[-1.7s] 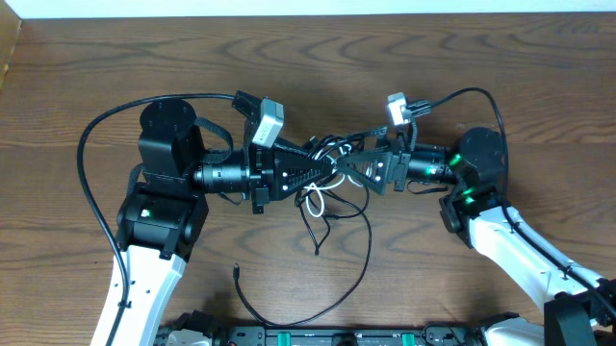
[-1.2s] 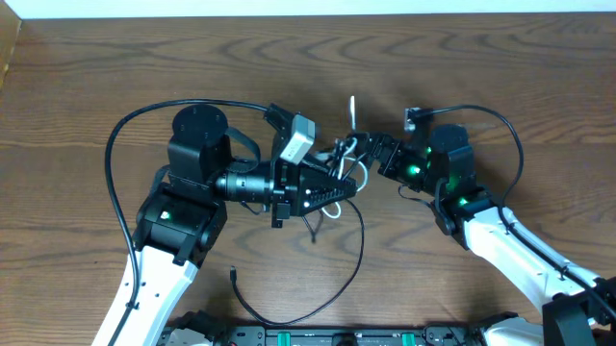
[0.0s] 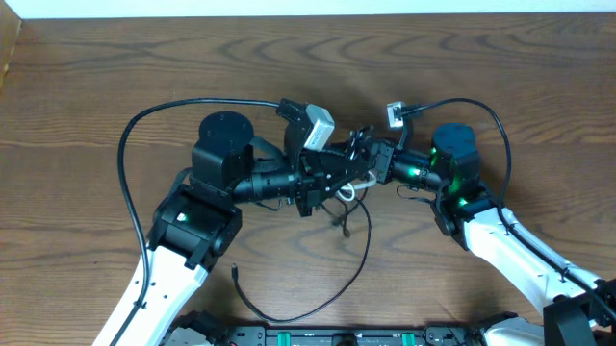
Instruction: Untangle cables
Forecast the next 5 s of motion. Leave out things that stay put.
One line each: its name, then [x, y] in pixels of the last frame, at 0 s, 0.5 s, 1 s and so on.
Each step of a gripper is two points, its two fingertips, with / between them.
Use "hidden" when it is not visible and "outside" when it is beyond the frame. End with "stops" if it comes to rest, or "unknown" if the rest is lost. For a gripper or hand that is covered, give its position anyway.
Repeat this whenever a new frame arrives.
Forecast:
white cable: [352, 185] [347, 176] [345, 163] [342, 153] [335, 155] [329, 157] [304, 169] [223, 192] [270, 211] [300, 226] [356, 227]
long black cable: [329, 229] [327, 228] [321, 221] [310, 208] [295, 193] [279, 179] [258, 171] [218, 171] [246, 181] [285, 192] [325, 183]
short black cable: [343, 175] [334, 174] [321, 165] [301, 150] [279, 142] [256, 133] [225, 140] [171, 135] [235, 158] [289, 173] [323, 165]
robot's left gripper: [366, 164]/[367, 166] [364, 159]/[366, 161] [335, 121]/[336, 123] [289, 111]/[291, 114] [244, 81]/[246, 83] [191, 67]/[193, 68] [140, 61]/[142, 62] [126, 66]/[129, 66] [219, 101]/[221, 103] [304, 127]/[305, 129] [310, 128]/[311, 131]
robot's right gripper: [334, 147]/[353, 147] [341, 150]/[366, 158] [341, 149]/[366, 158] [347, 155]/[374, 166] [348, 160]/[376, 172] [349, 164]/[377, 177] [352, 170]/[381, 185] [352, 173]/[382, 189] [318, 161]/[337, 149] [302, 166]/[333, 157] [378, 168]/[421, 178]

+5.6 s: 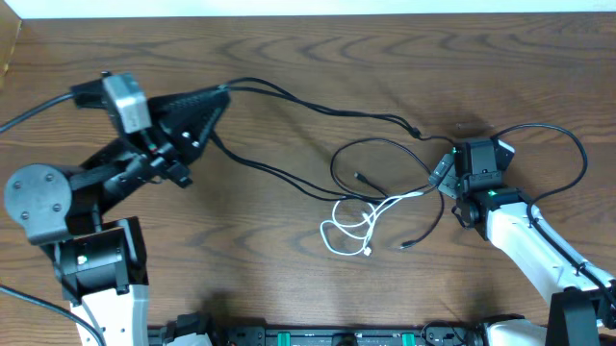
white cable: [364, 221] [374, 209] [358, 211] [317, 211] [303, 213] [298, 213] [297, 213] [297, 213] [320, 193] [393, 167] [476, 186]
long black cable: [329, 156] [306, 152] [288, 150] [264, 151] [250, 153] [242, 156] [243, 159] [244, 160] [242, 153] [246, 146] [257, 153]
short black cable: [304, 140] [255, 142] [232, 140] [199, 137] [181, 135] [171, 138] [172, 142] [173, 142] [183, 141] [197, 145] [195, 148]
robot's left gripper: [222, 91]/[224, 94] [143, 80]/[145, 82] [115, 81]/[117, 82] [97, 71]/[99, 72] [92, 70]/[94, 70] [94, 72]/[96, 72] [107, 81]/[109, 81] [107, 81]/[109, 81] [107, 81]/[109, 81] [109, 83]/[111, 83] [100, 83]/[101, 83]
robot's right gripper: [446, 166]/[486, 189] [449, 173]/[488, 198] [437, 179]/[475, 202] [462, 180]/[504, 203] [453, 179]/[496, 199] [380, 182]/[407, 167] [345, 209]/[360, 182] [343, 204]/[347, 197] [353, 172]/[353, 172] [462, 122]/[462, 122] outside

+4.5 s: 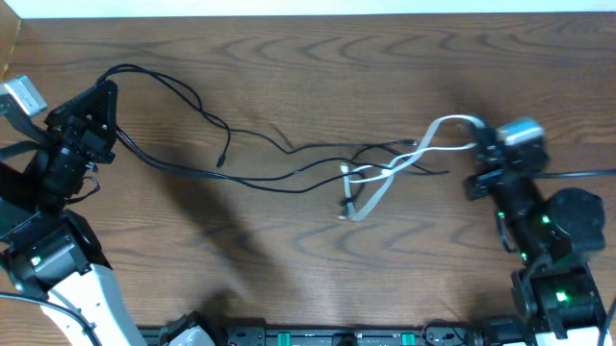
white cable: [400, 165] [481, 187] [466, 200] [539, 195] [562, 158] [589, 182] [600, 199] hidden hidden hidden hidden
long black cable: [246, 146] [258, 154] [246, 161] [260, 177] [269, 177] [311, 179] [334, 180] [344, 181] [356, 184] [364, 186] [364, 186]
short black cable: [198, 146] [194, 148] [166, 152] [141, 177] [154, 175] [203, 164] [257, 157] [279, 157] [296, 165] [308, 168] [311, 171]
robot's left gripper: [109, 83]/[111, 83] [96, 84]/[98, 84] [46, 110]/[48, 109] [0, 149]/[2, 147] [43, 133]/[44, 131] [144, 104]/[146, 103] [233, 110]/[235, 110] [257, 127]/[259, 127] [306, 153]/[308, 154] [321, 162]/[323, 163] [329, 168]/[330, 169]
robot's right gripper: [476, 121]/[476, 121] outside outside outside outside outside outside outside [520, 116]/[551, 121] [368, 158]/[387, 127] [319, 185]/[329, 151]

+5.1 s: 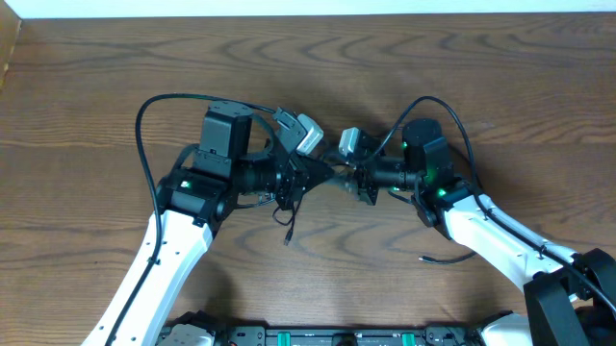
short black cable: [312, 171] [333, 167] [373, 148] [459, 145] [520, 163] [534, 165] [534, 168] [544, 177] [547, 180] [540, 174] [534, 169]
robot's left gripper: [332, 170]/[333, 171] [316, 157]/[320, 162] [294, 161]/[299, 165] [289, 164]/[297, 170] stops
robot's right gripper: [321, 174]/[325, 161] [356, 169]/[356, 169] [406, 127]/[406, 127] [542, 71]/[542, 71] outside outside outside outside [614, 169]/outside [507, 144]/[557, 125] [559, 162]/[607, 131]

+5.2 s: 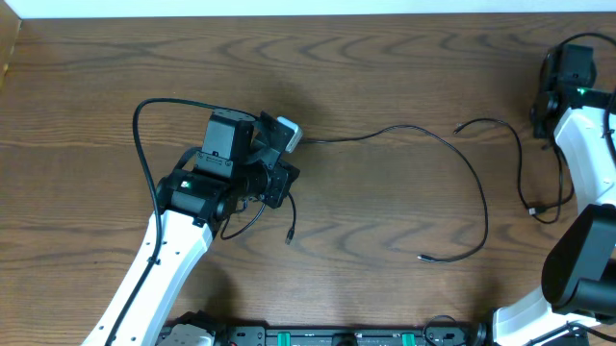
long black cable: [364, 186] [364, 186] [364, 186] [364, 186] [364, 186] [370, 183] [398, 171] [404, 169] stops
short black cable: [531, 167] [537, 162] [542, 160] [543, 160] [543, 160] [545, 161] [575, 176] [591, 183] [598, 189] stops
robot's right gripper: [597, 147]/outside outside [532, 80]/[580, 49] [449, 139]/[492, 128] [457, 169]/[490, 173] [480, 157]/[507, 164] [549, 157]/[574, 169] [578, 160]/[600, 175] outside outside [551, 138]/[578, 152]

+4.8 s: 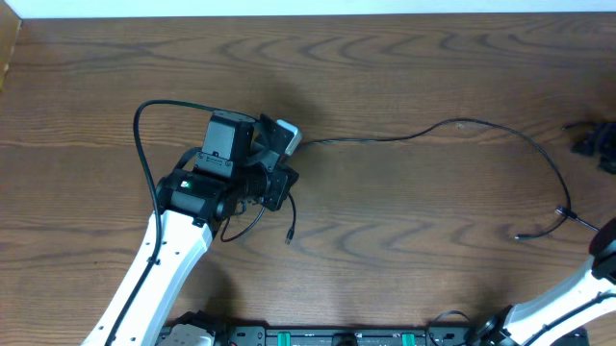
long black cable: [404, 169] [404, 173] [401, 180] [393, 190] [381, 194] [365, 189] [348, 182] [335, 182] [328, 180] [324, 173] [311, 176]
robot's left gripper: [287, 170]/[296, 175] [284, 170]/[299, 180] [268, 163]/[301, 182] [237, 187]/[277, 217] [237, 175]/[276, 205] [238, 174]/[277, 203] [238, 174]/[277, 203] [237, 174]/[277, 203] [237, 174]/[277, 203] [240, 158]/[282, 186] [238, 153]/[281, 177]
robot's right gripper: [577, 146]/[601, 162] [524, 134]/[561, 143] [520, 137]/[559, 143] [521, 140]/[561, 138] [520, 152]/[546, 150] [523, 149]/[523, 149] [465, 136]/[465, 136] [417, 141]/[416, 142] [376, 132]/[376, 132] [378, 111]/[378, 111] [327, 85]/[332, 88]

